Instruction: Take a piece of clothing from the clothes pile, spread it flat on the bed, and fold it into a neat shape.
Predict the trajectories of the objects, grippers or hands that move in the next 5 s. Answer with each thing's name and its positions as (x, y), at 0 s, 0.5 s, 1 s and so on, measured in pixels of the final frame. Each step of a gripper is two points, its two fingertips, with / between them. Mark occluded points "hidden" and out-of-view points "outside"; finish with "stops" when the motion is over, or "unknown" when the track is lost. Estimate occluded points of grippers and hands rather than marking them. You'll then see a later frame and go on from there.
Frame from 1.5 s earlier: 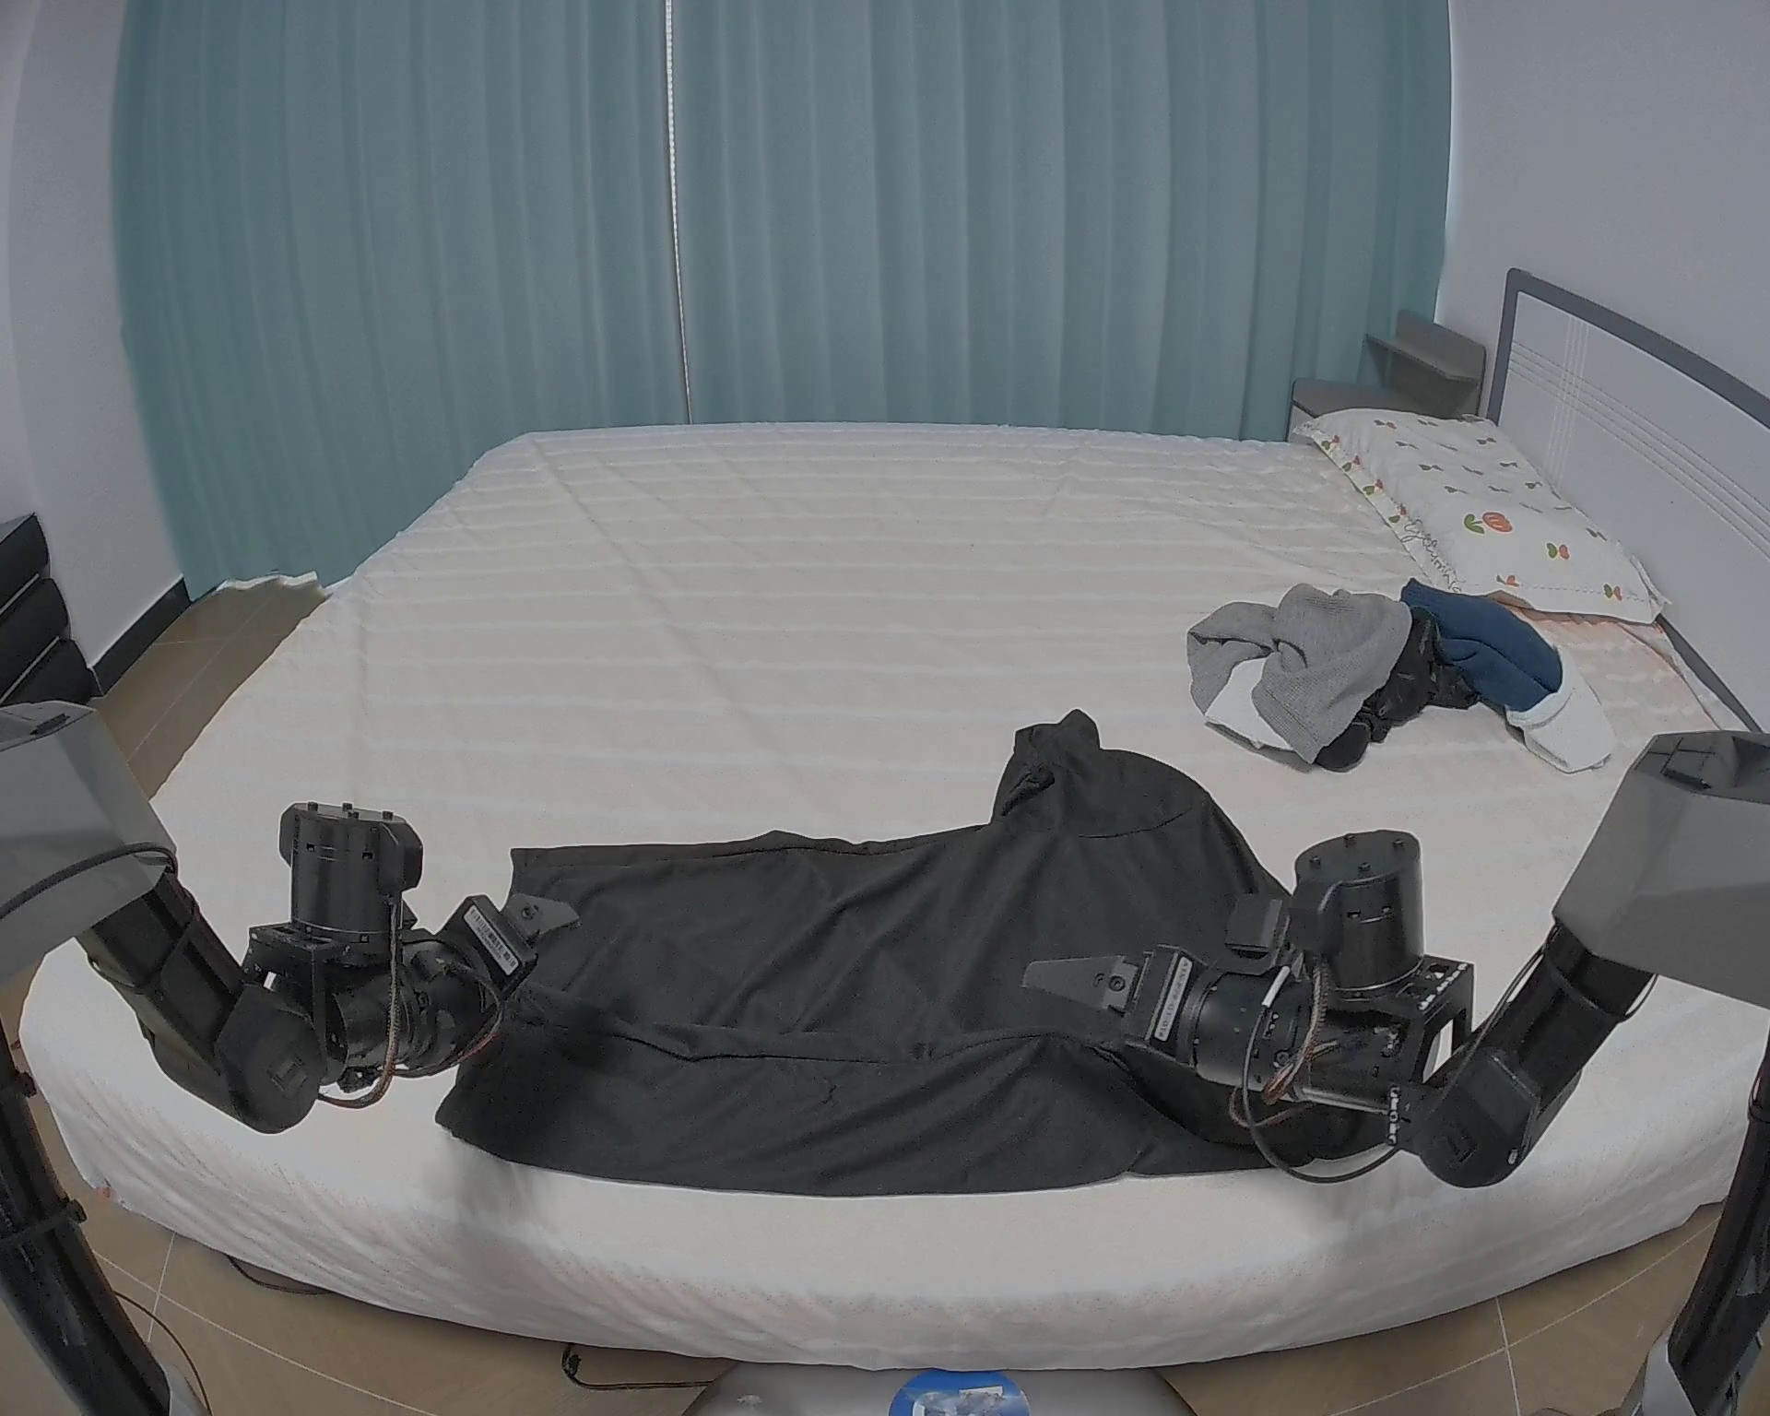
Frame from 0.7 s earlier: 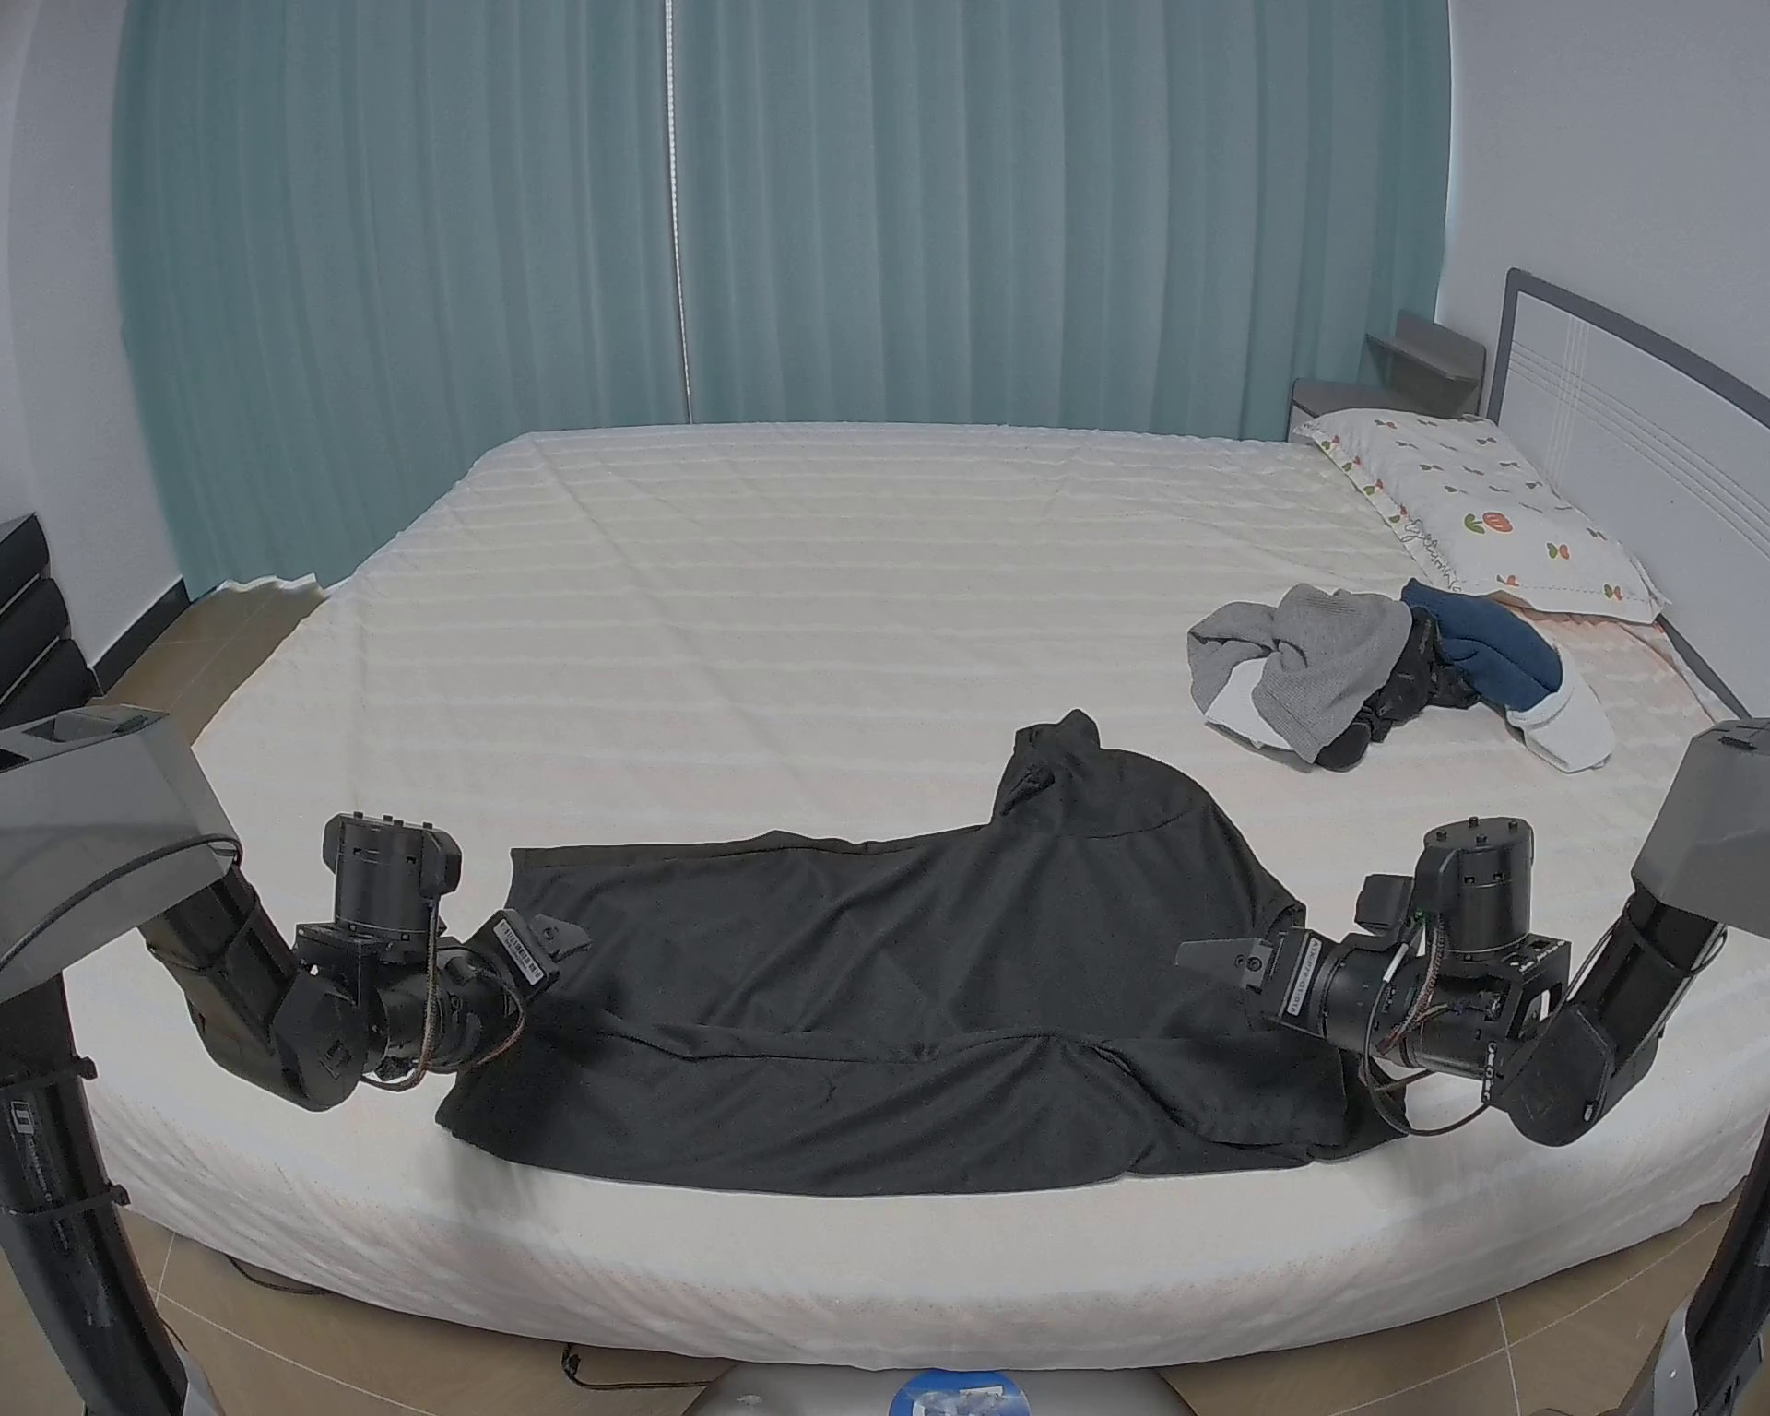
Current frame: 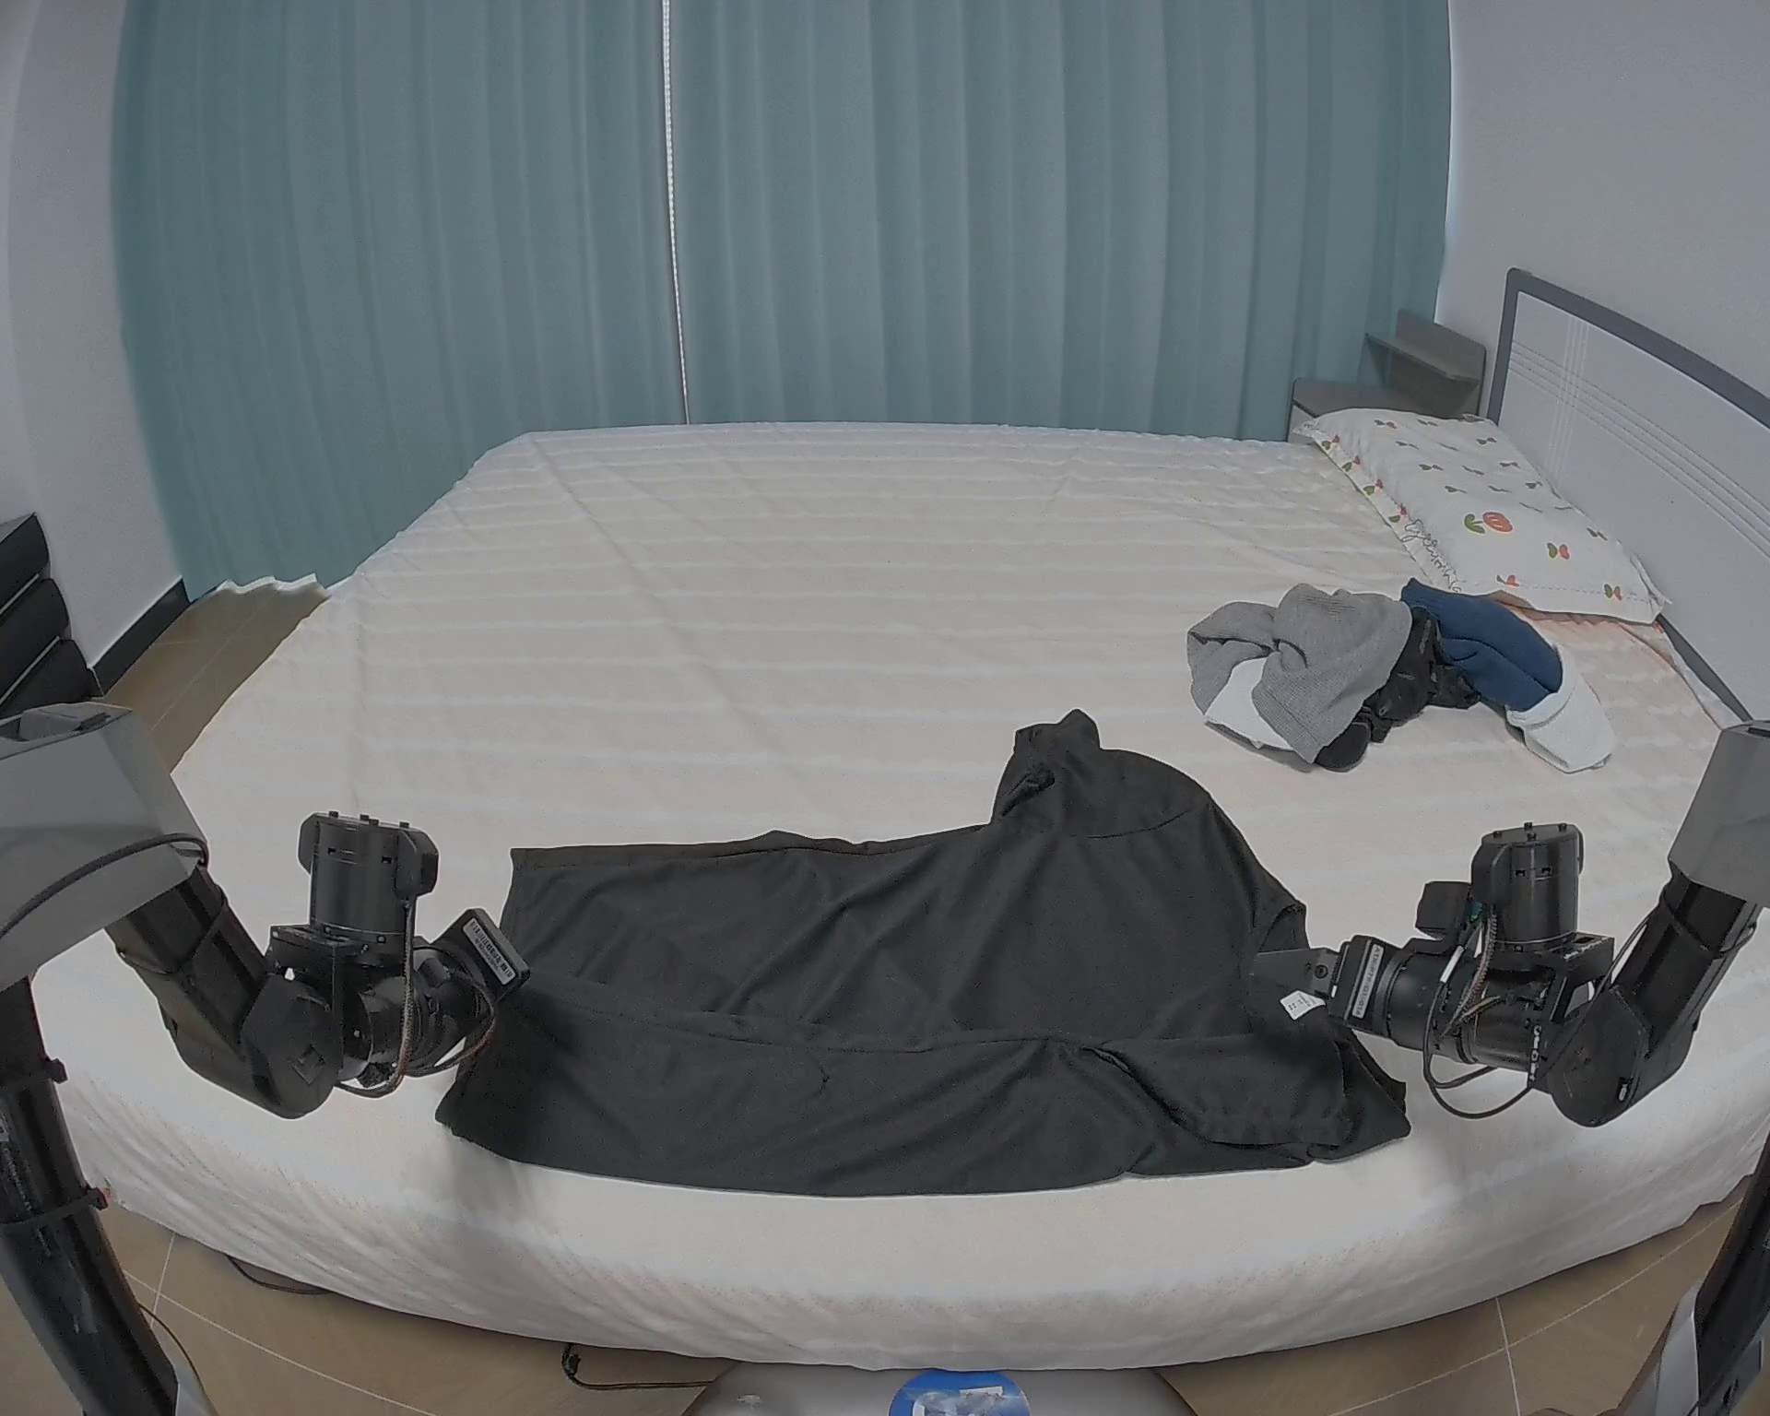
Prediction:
robot's left gripper: (499, 980)/(504, 976) (469, 988)/(475, 984) (457, 986)/(462, 982) (457, 987)/(462, 983) (453, 985)/(457, 981) (421, 992)/(427, 988) (387, 999)/(394, 996) (372, 1033)/(379, 1030) (359, 1036)/(366, 1034) (390, 984)/(396, 980) (412, 983)/(418, 979)
robot's right gripper: (1264, 951)/(1350, 982) (1285, 965)/(1360, 998) (1269, 1008)/(1343, 1034) (1277, 1021)/(1320, 1037) (1316, 1007)/(1321, 1009) (1362, 959)/(1367, 961) (1403, 970)/(1407, 972) (1437, 1008)/(1443, 1008) (1450, 1023)/(1455, 1022) (1423, 1010)/(1428, 1010) (1387, 969)/(1392, 970)

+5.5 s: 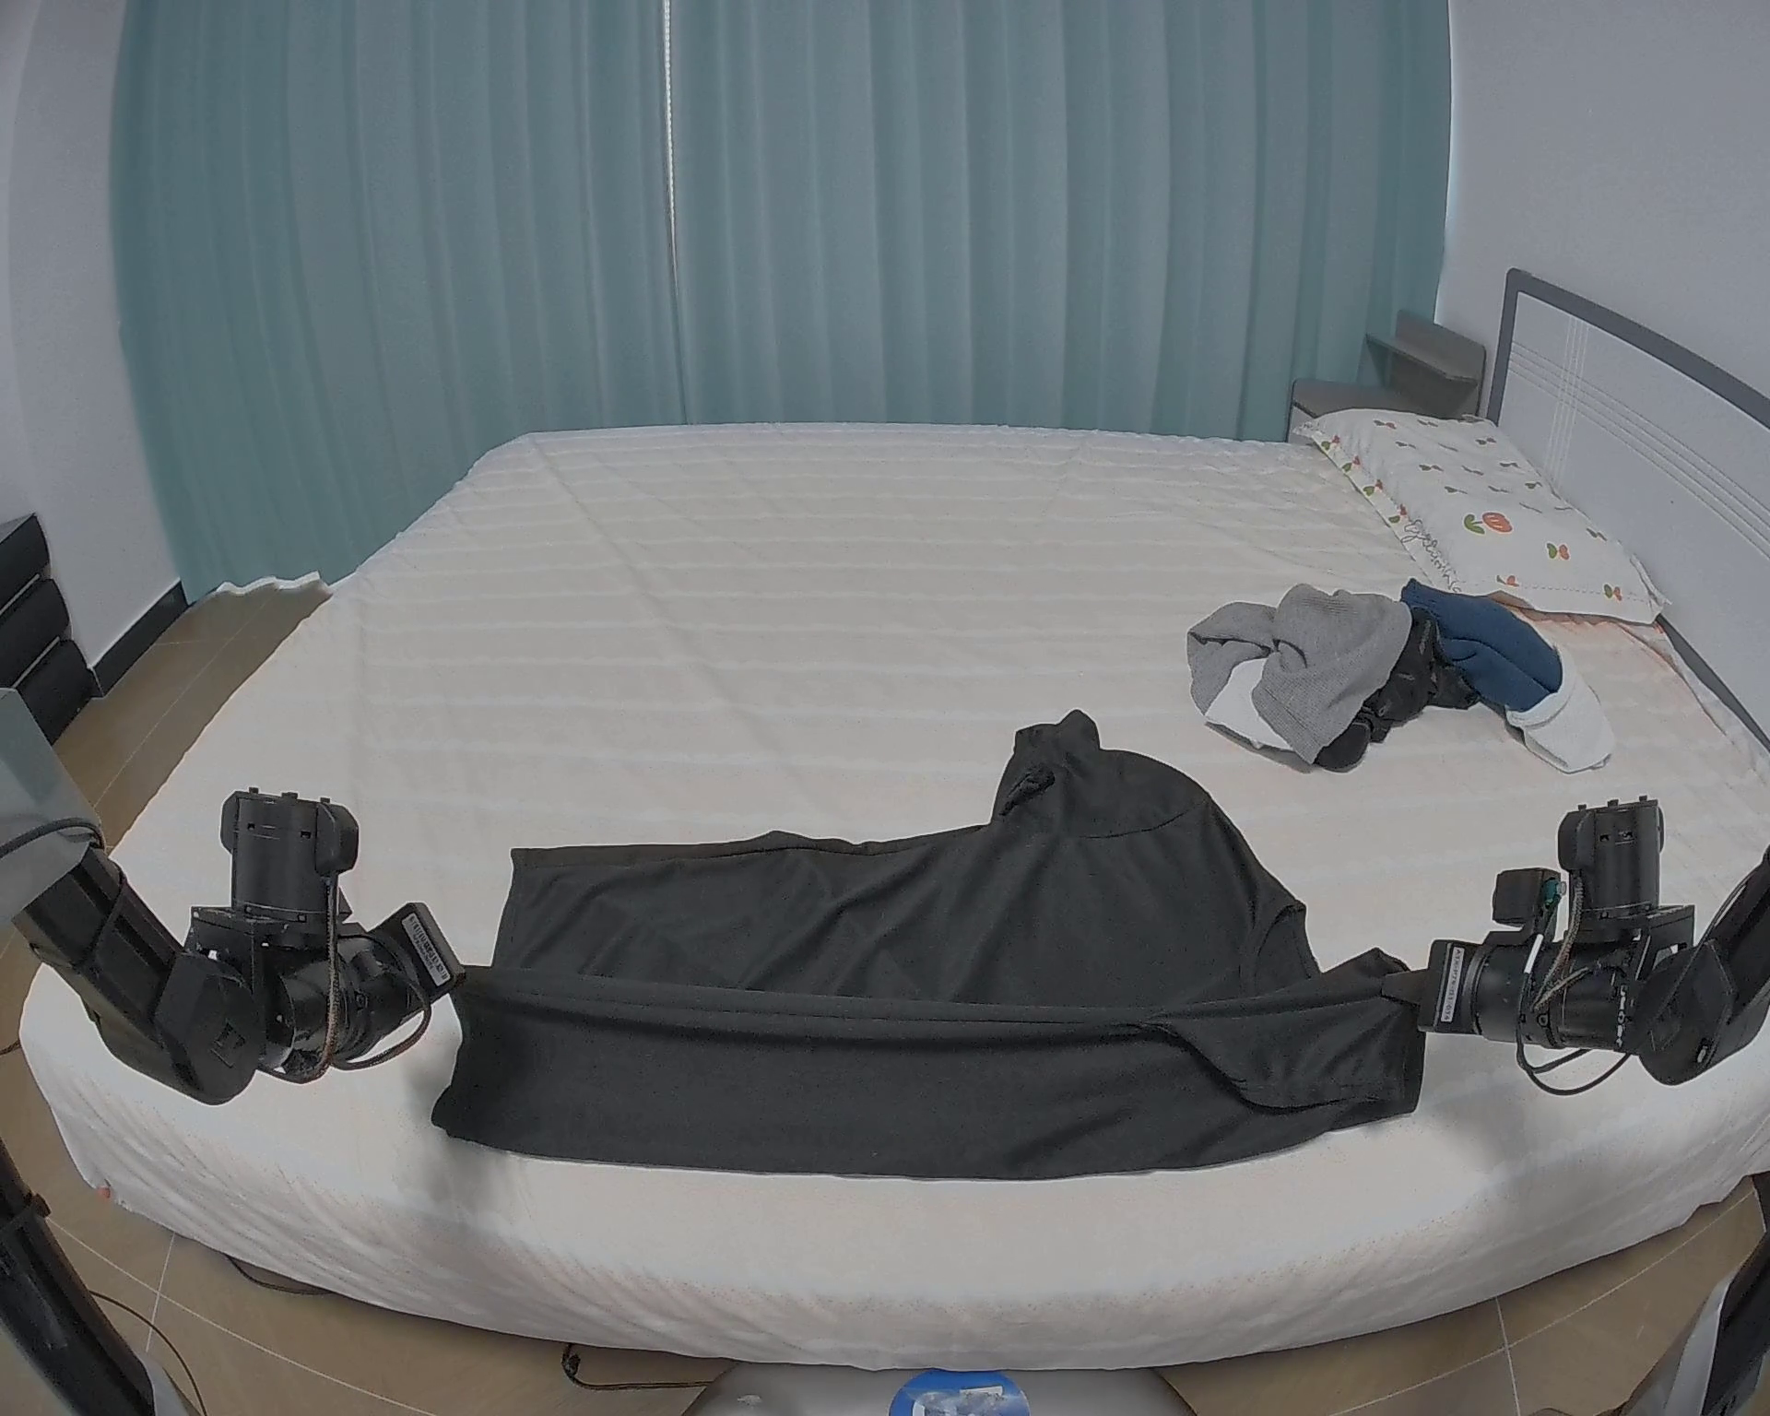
robot's left gripper: (434, 975)/(440, 971) (441, 982)/(447, 978) (455, 972)/(460, 968) (466, 995)/(471, 991) (438, 1026)/(508, 971) (412, 999)/(497, 920) (391, 949)/(472, 860) (390, 945)/(472, 855) (396, 935)/(475, 845) (433, 870)/(507, 781) (481, 883)/(554, 810)
robot's right gripper: (1395, 971)/(1401, 972) (1387, 979)/(1392, 980) (1370, 962)/(1376, 963) (1355, 969)/(1361, 971) (1322, 964)/(1378, 981) (1323, 905)/(1411, 943) (1342, 876)/(1430, 920) (1343, 864)/(1431, 908) (1340, 868)/(1428, 913) (1323, 878)/(1410, 925) (1299, 898)/(1388, 942)

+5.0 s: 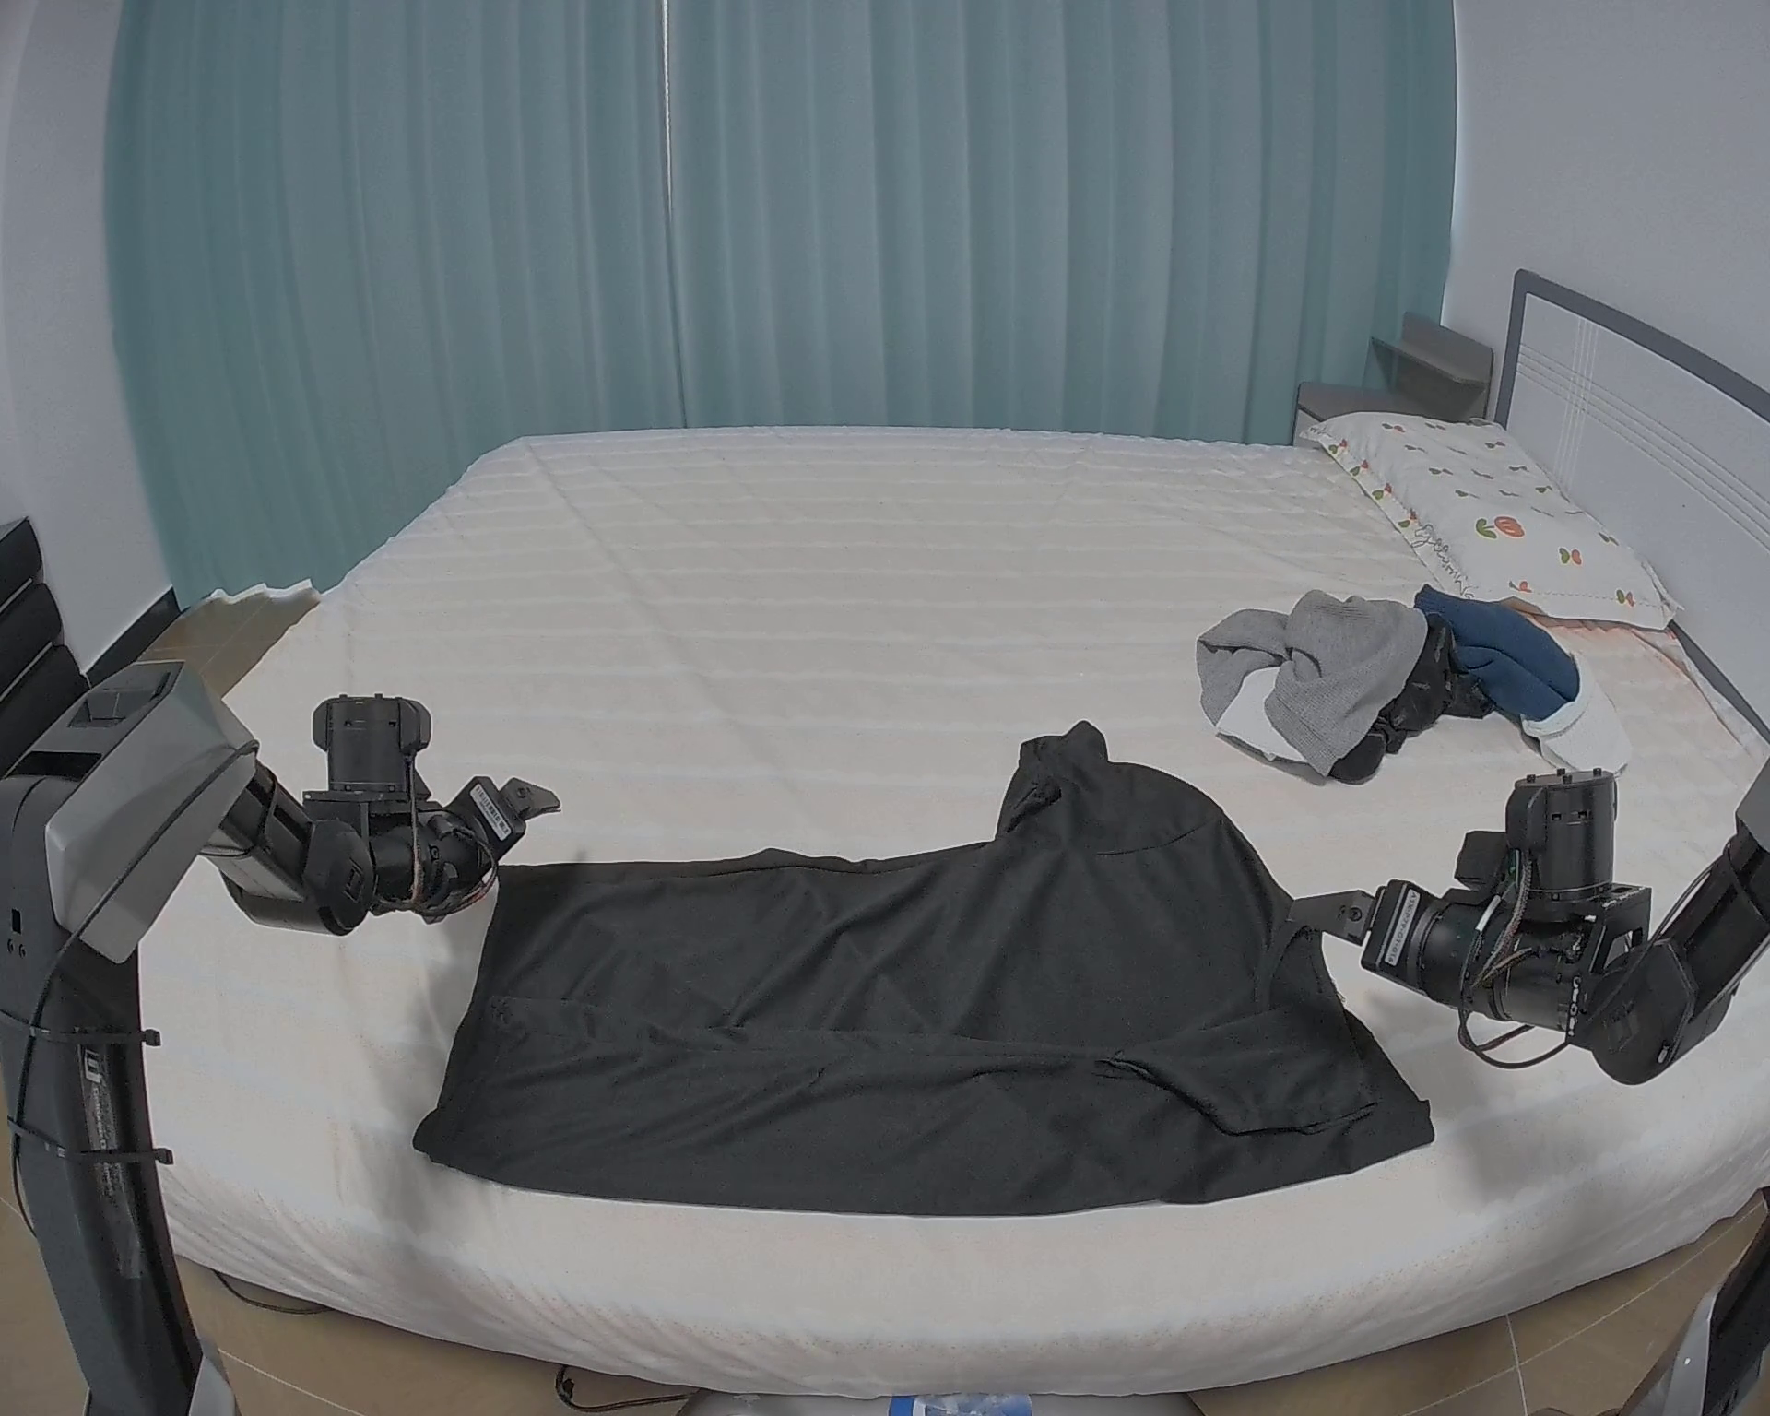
black shirt: (943, 1015) (943, 1013) (941, 1011) (938, 1009) (938, 1009) (938, 1009) (936, 991) (934, 977) (930, 983) (928, 992) (934, 1015)
robot's left gripper: (481, 883)/(554, 810) (506, 894)/(559, 844) (503, 854)/(508, 848) (495, 845)/(500, 839) (494, 852)/(499, 846) (494, 851)/(499, 845) (483, 829)/(488, 823) (473, 816)/(478, 810) (465, 826)/(471, 820) (459, 846)/(466, 841) (448, 921)/(455, 919)
robot's right gripper: (1299, 898)/(1388, 942) (1293, 894)/(1382, 939) (1244, 758)/(1330, 813) (1175, 714)/(1260, 757) (1150, 767)/(1232, 804) (1196, 783)/(1201, 785) (1221, 726)/(1226, 729) (1257, 713)/(1261, 717) (1271, 735)/(1276, 738) (1288, 760)/(1293, 762) (1312, 861)/(1318, 862)

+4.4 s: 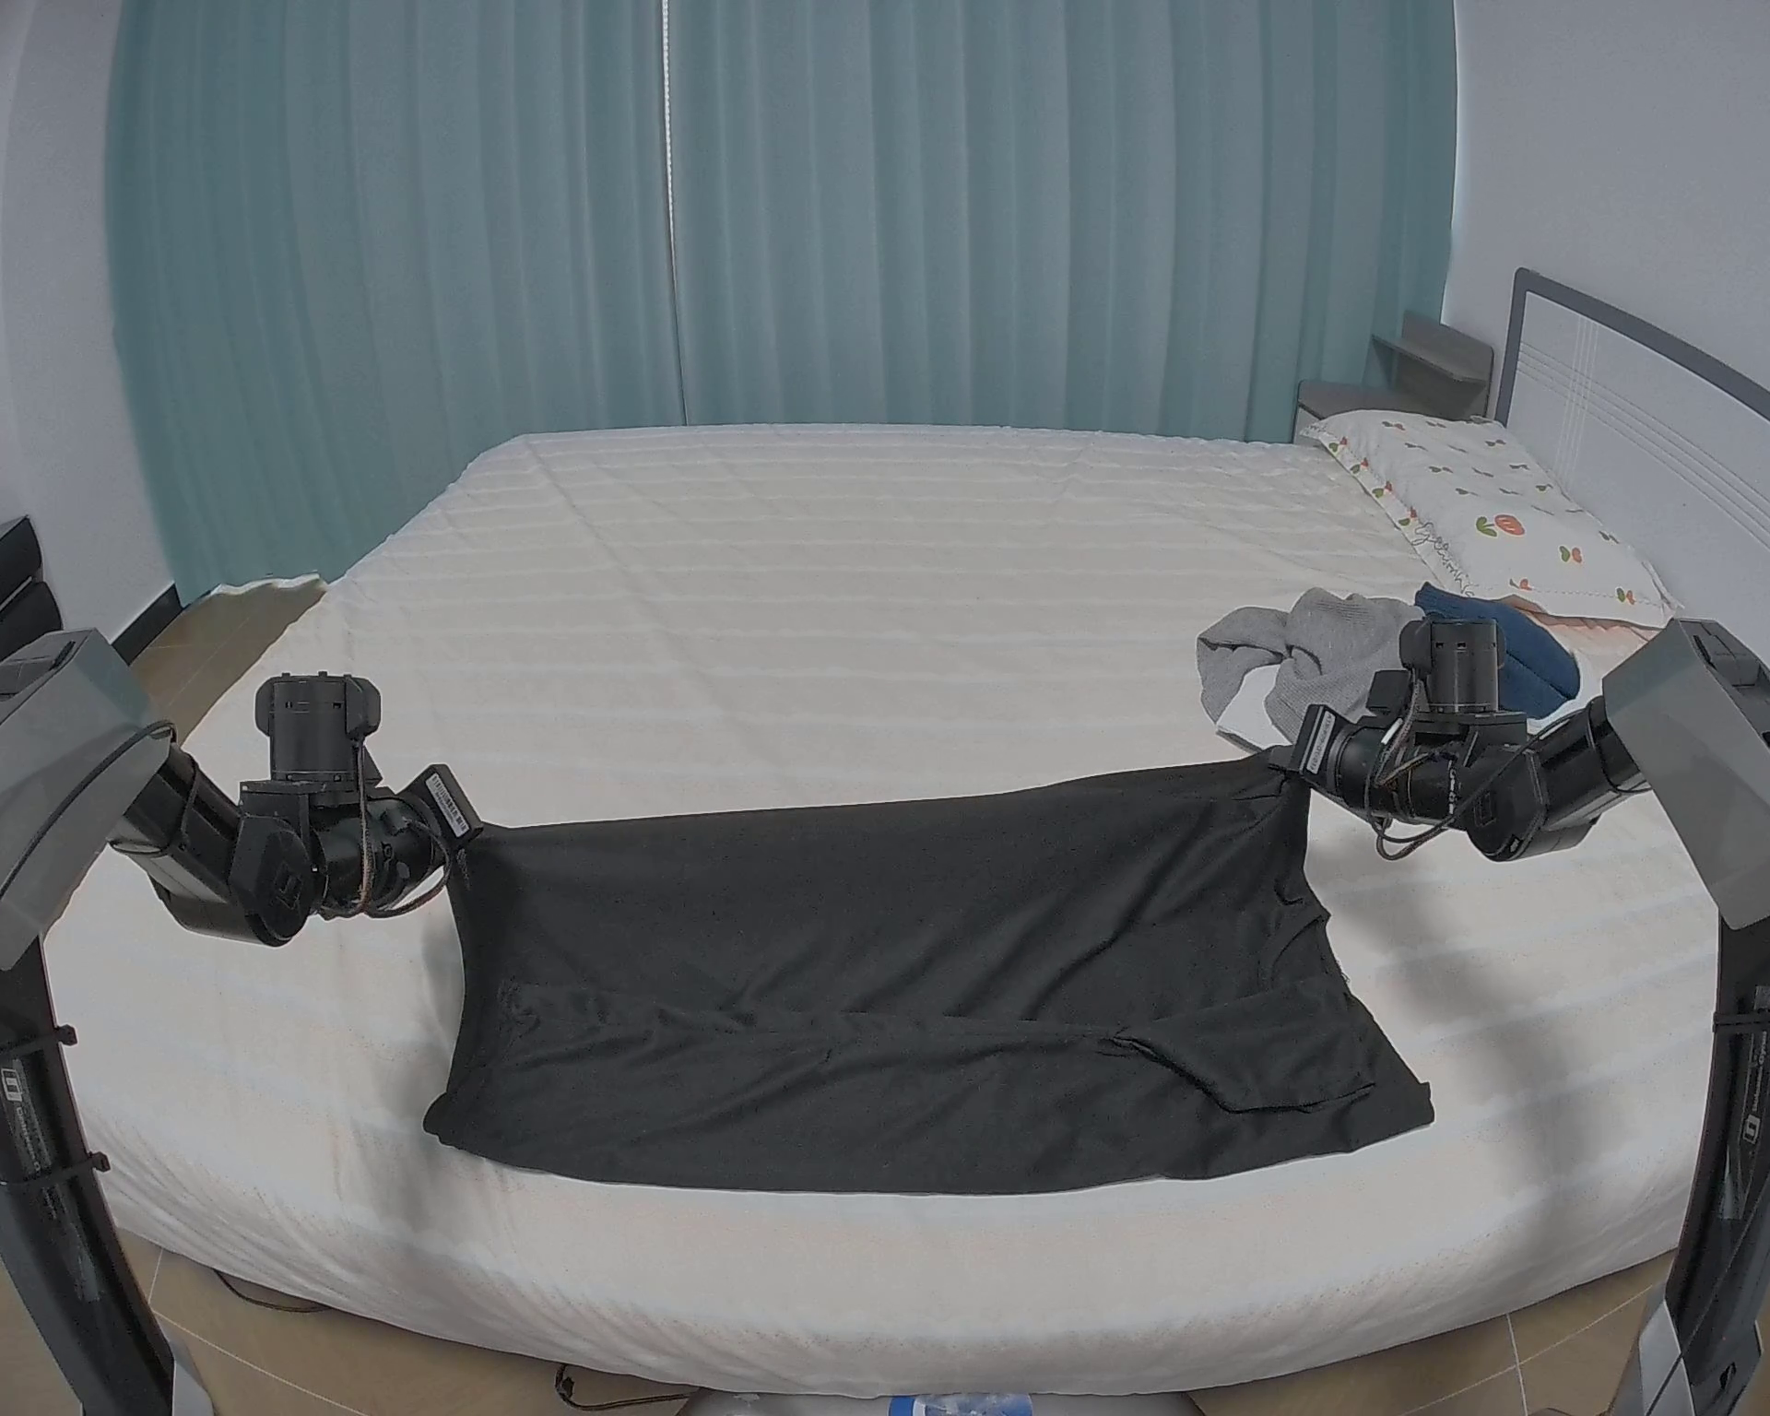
black shirt: (926, 987) (932, 1010) (938, 1033) (943, 1051) stops
robot's left gripper: (459, 837)/(465, 833) (449, 902)/(456, 899) (433, 1000)/(441, 999) (379, 1004)/(491, 997) (388, 984)/(489, 928) (437, 1033)/(503, 932) (450, 1067)/(494, 963) (456, 1083)/(500, 978) (458, 1084)/(502, 981) (461, 1091)/(509, 990) (457, 1051)/(511, 953)
robot's right gripper: (1285, 749)/(1290, 752) (1306, 836)/(1311, 838) (1325, 943)/(1331, 944) (1289, 917)/(1377, 928) (1296, 869)/(1363, 936) (1296, 897)/(1365, 970) (1272, 913)/(1343, 992) (1259, 914)/(1331, 994) (1294, 959)/(1298, 964) (1321, 960)/(1325, 964) (1323, 954)/(1327, 958)

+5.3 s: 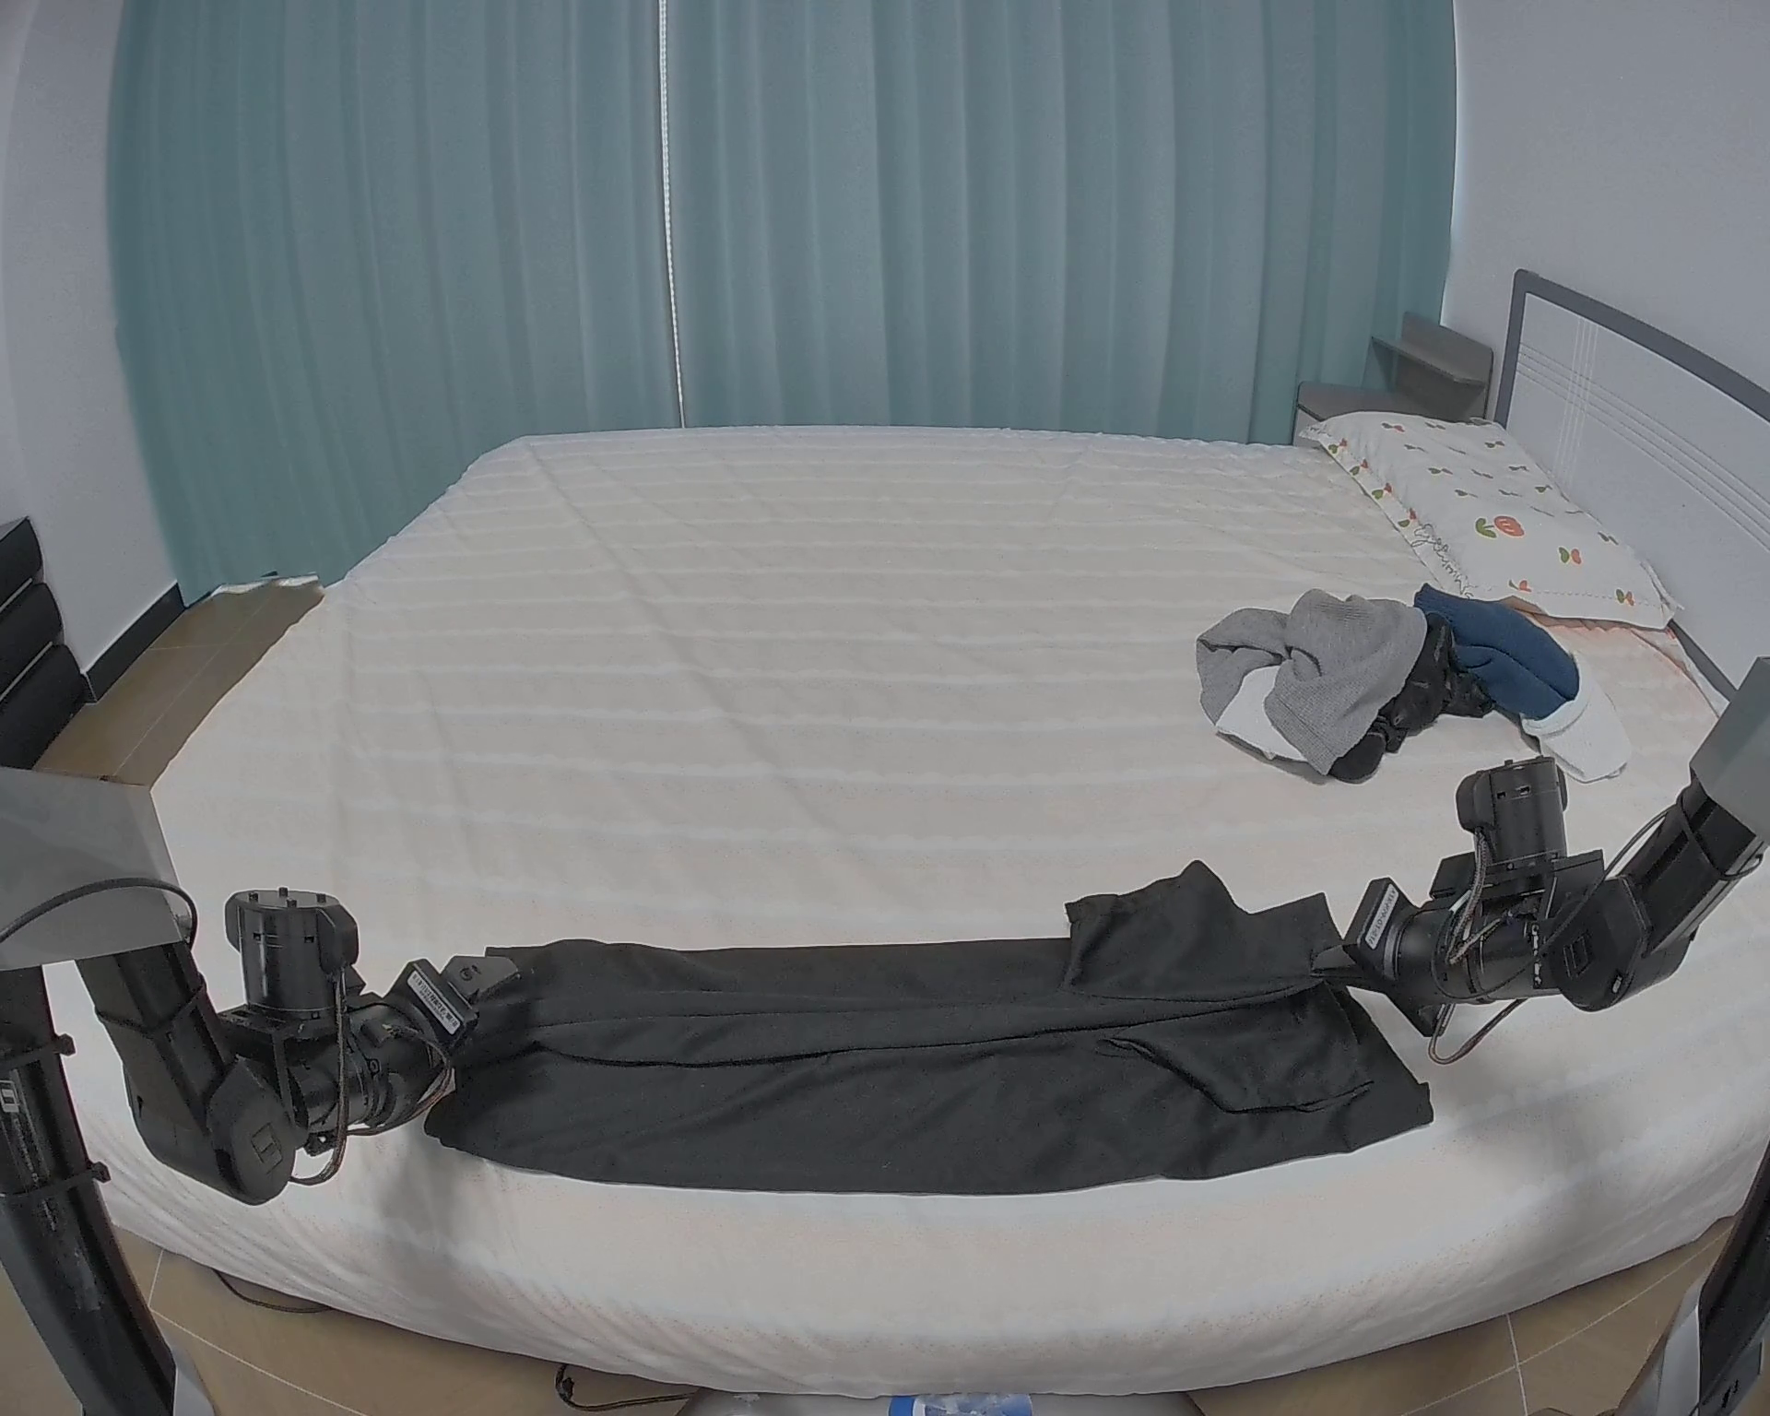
black shirt: (946, 1048) (946, 1048) (937, 1035) (927, 1018) (920, 1009) (931, 1034) (940, 1054) stops
robot's left gripper: (439, 1058)/(506, 973) (466, 1028)/(480, 1012) (454, 976)/(458, 971) (445, 906)/(448, 900) (422, 862)/(424, 855) (433, 954)/(436, 949) (451, 1002)/(461, 990) (413, 1025)/(478, 939) stops
robot's right gripper: (1322, 954)/(1326, 958) (1320, 955)/(1324, 959) (1326, 934)/(1331, 939) (1330, 849)/(1334, 854) (1329, 839)/(1333, 844) (1332, 947)/(1337, 950) (1330, 978)/(1343, 984) (1286, 879)/(1368, 929) (1229, 895)/(1305, 942) (1270, 944)/(1274, 947) (1305, 953)/(1309, 955)

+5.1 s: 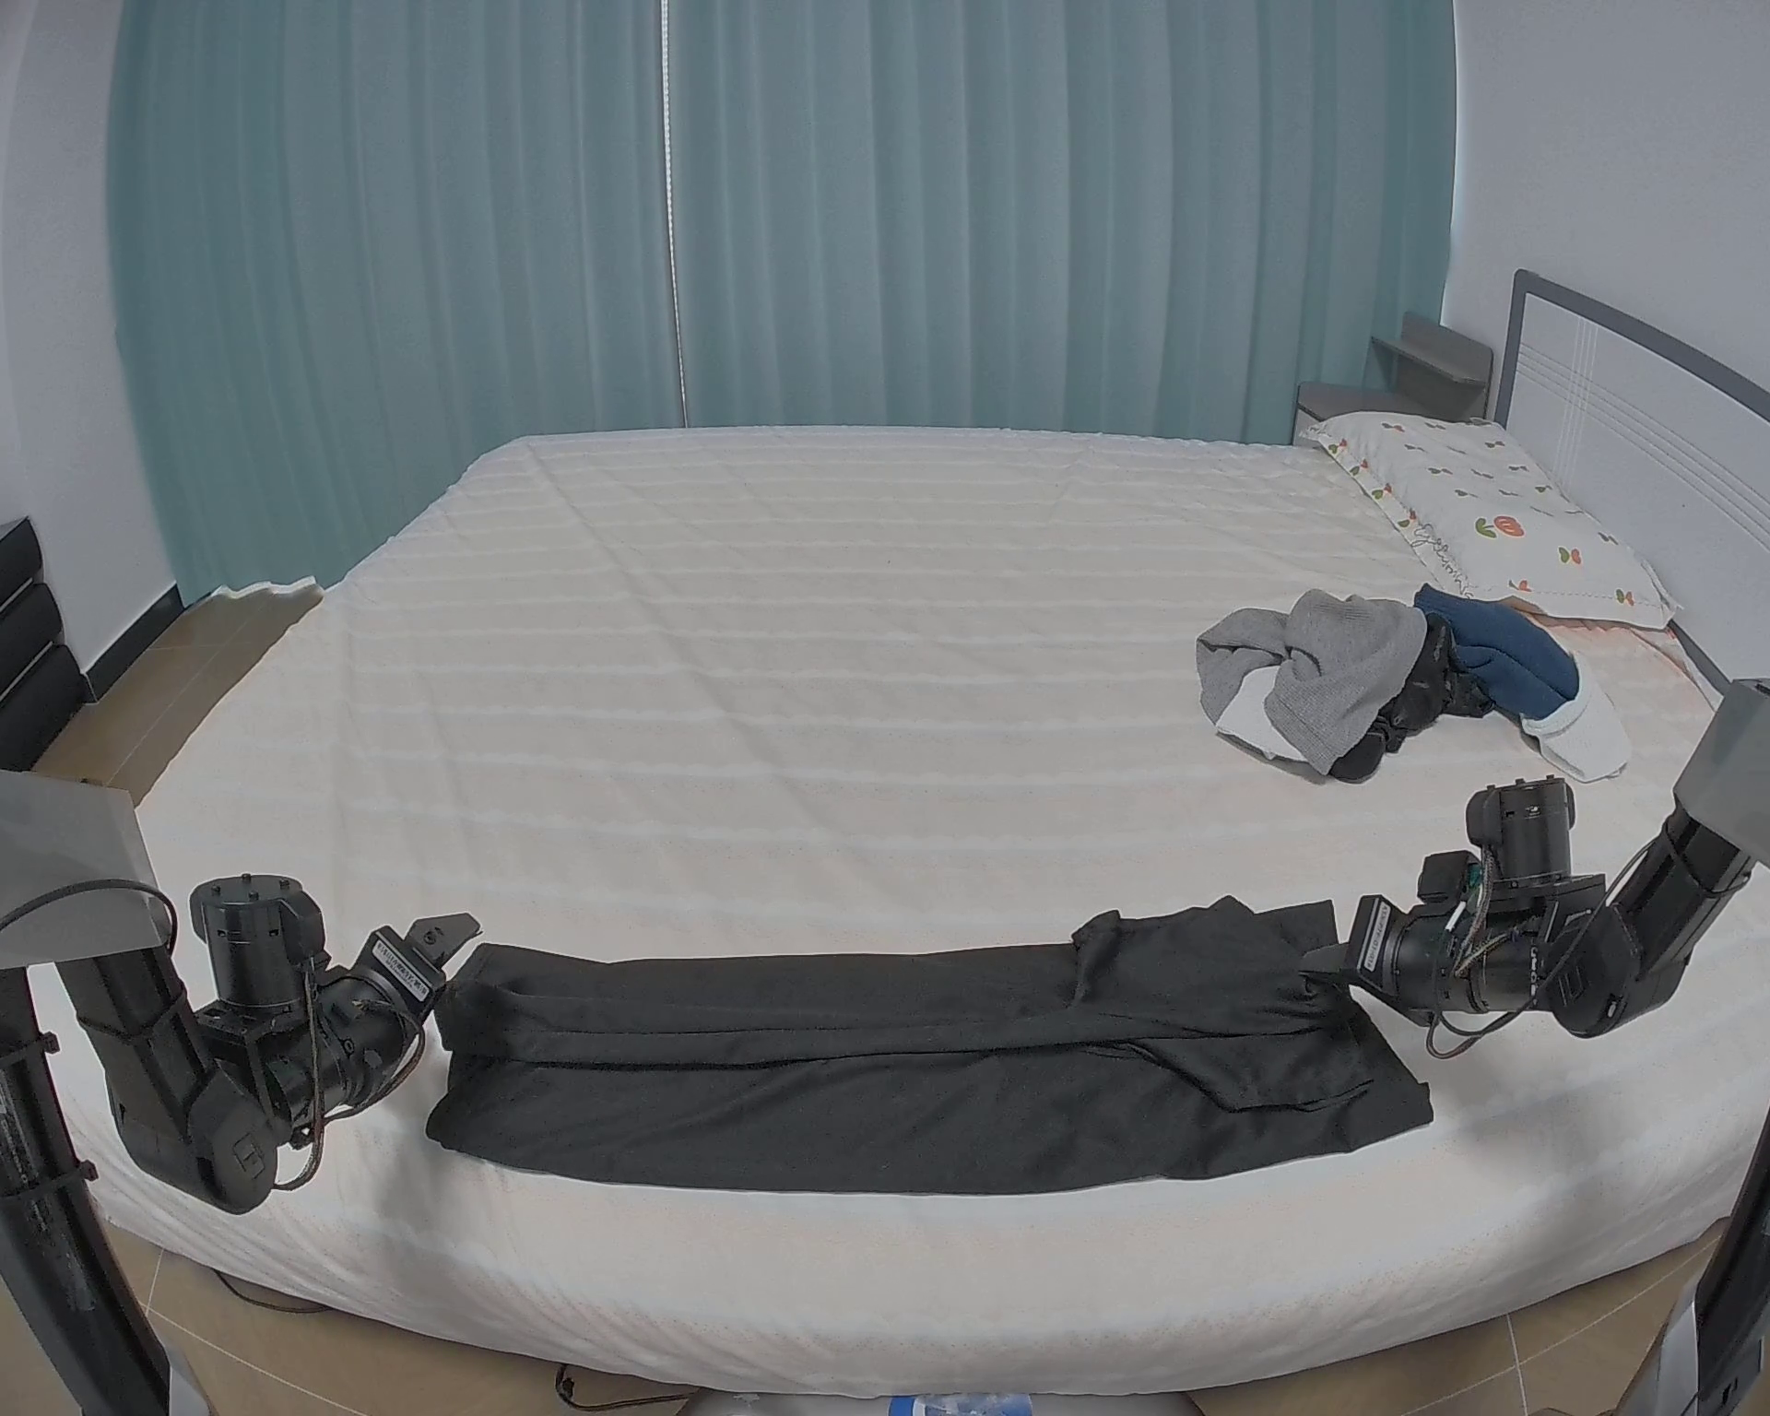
black shirt: (940, 1056) (940, 1056) (940, 1056) (940, 1056) (940, 1054) (938, 1048) (938, 1048) (933, 1029) (929, 1009) stops
robot's left gripper: (413, 1019)/(470, 927) (423, 1018)/(481, 927) (474, 969)/(487, 950) (464, 946)/(467, 941) (460, 949)/(463, 944) (456, 949)/(459, 943) (408, 986)/(457, 887) (394, 1060)/(436, 950) (417, 1107)/(453, 992) stops
robot's right gripper: (1310, 952)/(1314, 955) (1294, 946)/(1371, 982) (1333, 881)/(1410, 933) (1318, 861)/(1382, 935) (1297, 892)/(1303, 900) (1299, 875)/(1315, 895) (1318, 843)/(1374, 921) (1286, 873)/(1337, 973) (1216, 945)/(1273, 1046) (1205, 958)/(1263, 1057) (1242, 995)/(1248, 1005)

